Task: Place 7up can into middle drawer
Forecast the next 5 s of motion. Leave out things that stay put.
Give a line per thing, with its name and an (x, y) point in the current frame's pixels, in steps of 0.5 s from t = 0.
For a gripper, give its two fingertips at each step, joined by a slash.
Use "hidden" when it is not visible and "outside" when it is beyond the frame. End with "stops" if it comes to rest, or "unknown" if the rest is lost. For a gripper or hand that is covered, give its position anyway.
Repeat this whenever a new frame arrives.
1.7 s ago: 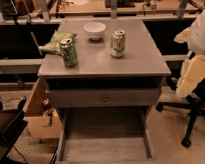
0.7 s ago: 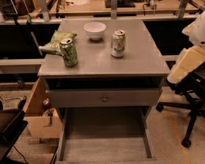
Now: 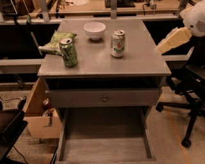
robot gripper with yellow fingers: (156, 51)/(181, 13) (146, 48)/(170, 18) (136, 45)/(159, 23) (133, 45)/(155, 23) (125, 45)/(144, 24) (121, 45)/(140, 25) (117, 47)/(135, 27) (113, 49)/(130, 29) (111, 46)/(124, 32) (110, 43)/(118, 34) (109, 42)/(118, 33)

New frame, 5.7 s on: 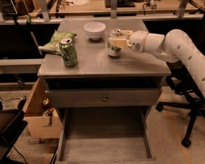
white and silver 7up can: (115, 43) (118, 41) (120, 40) (127, 45) (143, 66) (158, 87) (156, 101) (133, 119) (114, 132) (109, 135) (106, 132)
robot gripper with yellow fingers: (109, 40)/(117, 32) (111, 39)/(120, 29) (113, 39)/(123, 25) (120, 46)/(130, 30) (136, 67)/(146, 51) (152, 88)/(161, 71) (150, 103)/(157, 85) (126, 123)/(134, 105) (107, 136)/(114, 119) (103, 139)/(109, 123) (101, 136)/(107, 121)

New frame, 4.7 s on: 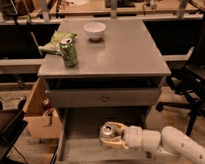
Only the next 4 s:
white and silver 7up can: (107, 136) (106, 130) (105, 127) (104, 129) (102, 132) (101, 135) (101, 135) (101, 137) (103, 139)
robot gripper with yellow fingers: (101, 140)/(107, 124) (100, 133)/(106, 119) (100, 131)/(105, 117) (100, 132)/(104, 119) (98, 135)/(102, 122) (97, 138)/(101, 125) (97, 138)/(101, 125) (98, 143)/(100, 125) (101, 151)/(101, 119)

